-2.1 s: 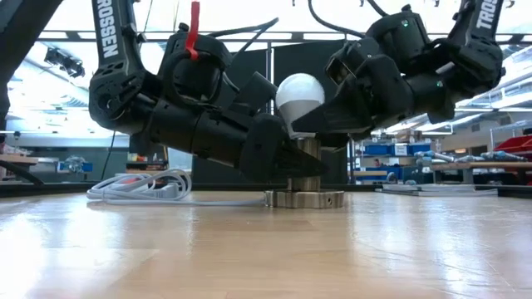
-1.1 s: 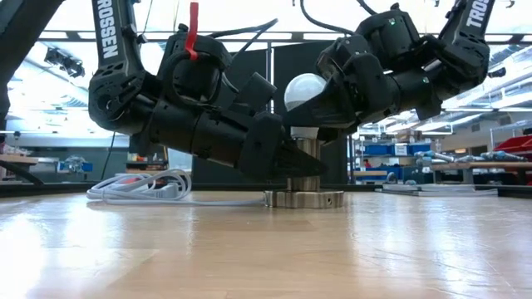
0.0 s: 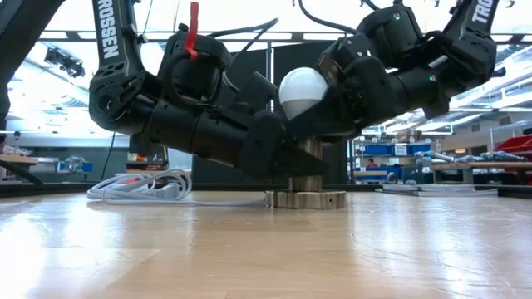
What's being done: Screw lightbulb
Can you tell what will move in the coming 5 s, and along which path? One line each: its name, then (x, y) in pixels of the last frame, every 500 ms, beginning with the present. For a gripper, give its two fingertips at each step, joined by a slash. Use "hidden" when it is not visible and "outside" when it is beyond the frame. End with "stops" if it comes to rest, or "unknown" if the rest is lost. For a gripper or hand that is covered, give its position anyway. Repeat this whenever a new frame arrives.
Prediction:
robot's right gripper: (282, 130)/(277, 136) (280, 123)/(276, 131) (290, 117)/(283, 128) (306, 130)/(296, 139) (301, 106)/(292, 117) (287, 105)/(281, 116) (286, 110)/(281, 119) (283, 112)/(278, 122) (295, 113)/(288, 124) (303, 118)/(298, 130) (296, 117)/(297, 124)

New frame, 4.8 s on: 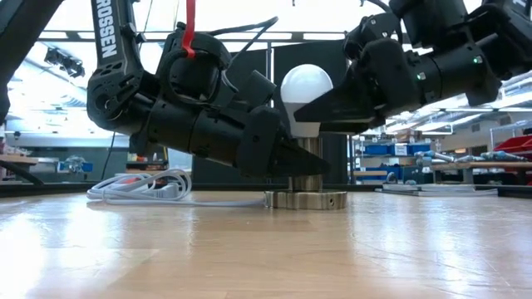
white lightbulb: (306, 102) (305, 99) (302, 99) (301, 100) (299, 102) (298, 105) (298, 108) (296, 108) (297, 106) (301, 109) (305, 110)
robot's left gripper: (320, 170)/(329, 170) (320, 170)/(329, 169) (320, 170)/(329, 170) (314, 170)/(326, 169) (304, 171)/(318, 168) (301, 171)/(317, 169) (303, 171)/(318, 169) stops
robot's right gripper: (298, 117)/(297, 126) (295, 115)/(294, 120) (291, 122)/(291, 127) (288, 125)/(292, 129) (286, 128)/(294, 132) (280, 139)/(289, 142) (272, 132)/(283, 138) (277, 138)/(285, 143) (289, 106)/(294, 115) (290, 135)/(295, 139) (292, 135)/(294, 141)

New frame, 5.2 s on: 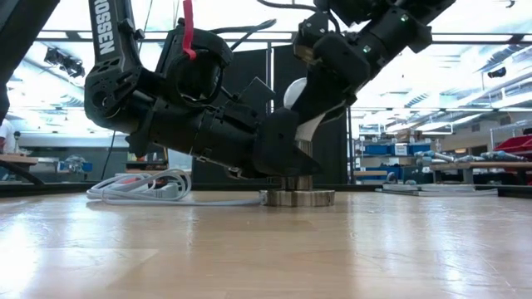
robot's right gripper: (286, 126)/(287, 133) (278, 117)/(280, 126) (278, 105)/(279, 118) (280, 81)/(280, 97) (285, 31)/(285, 54) (316, 33)/(318, 51) (352, 87)/(354, 99) (334, 147)/(350, 150) (322, 131)/(342, 136) (314, 127)/(334, 133) (320, 131)/(332, 137)

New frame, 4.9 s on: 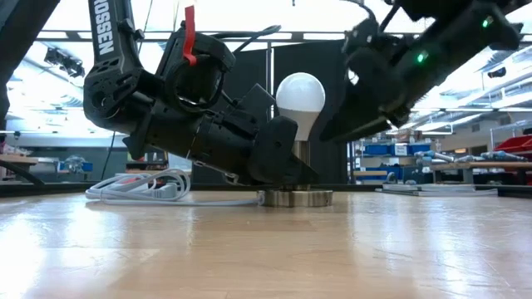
white lightbulb: (300, 106) (301, 106) (304, 106) (309, 109) (310, 109) (310, 109) (313, 105) (316, 102) (318, 99) (319, 96) (319, 95)
metal lamp base with socket: (295, 179) (296, 179) (297, 179) (298, 179) (298, 179) (298, 179) (301, 179) (303, 179) stops
robot's left gripper: (304, 177)/(319, 176) (307, 177)/(322, 176) (307, 177)/(322, 175) (308, 175)/(323, 174) (308, 174)/(323, 172) (308, 175)/(323, 173) (313, 176)/(327, 175) (321, 173)/(332, 172) (328, 172)/(336, 171) stops
robot's right gripper: (325, 140)/(338, 144) (313, 118)/(323, 129) (305, 112)/(315, 125) (295, 108)/(301, 117) (287, 101)/(291, 113) (270, 53)/(274, 73) (368, 57)/(354, 76) (357, 113)/(344, 126) (315, 116)/(306, 126) (295, 112)/(284, 123) (297, 116)/(287, 125)

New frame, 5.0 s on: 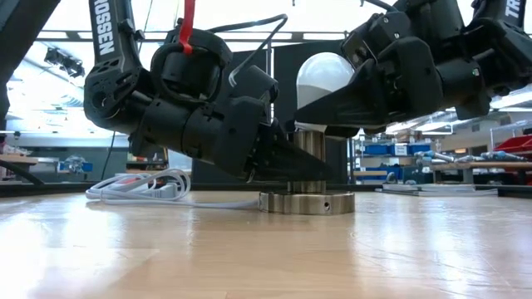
white lightbulb: (320, 95) (310, 92) (304, 91) (302, 90) (301, 89) (300, 88) (300, 89) (299, 90) (297, 91) (296, 92) (292, 98)
metal lamp base with socket: (307, 179) (306, 179) (298, 179) stops
robot's left gripper: (331, 172)/(337, 170) (329, 173)/(337, 170) (328, 174)/(336, 172) (328, 171)/(336, 168) (327, 171)/(337, 169) (312, 162)/(321, 159) (294, 161)/(300, 158) (304, 172)/(311, 172) stops
robot's right gripper: (298, 116)/(287, 125) (293, 114)/(287, 120) (282, 125)/(278, 129) (282, 113)/(278, 121) (283, 124)/(279, 132) (285, 132)/(282, 138) stops

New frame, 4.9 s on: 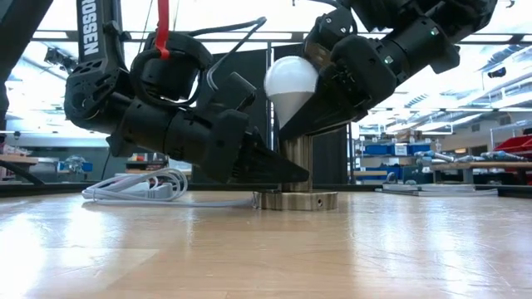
white lightbulb: (293, 97) (285, 102) (286, 101) (286, 99) (288, 98) (285, 101) (284, 103) (284, 103) (284, 103) (286, 101) (288, 99)
robot's right gripper: (282, 135)/(282, 139) (279, 132)/(280, 135) (285, 136)/(284, 139) (292, 133)/(289, 137) (291, 124)/(287, 129) (290, 130)/(287, 135) (301, 130)/(297, 136) (296, 115)/(289, 127) (276, 105)/(274, 117) (276, 106)/(274, 115) (283, 119)/(282, 124)

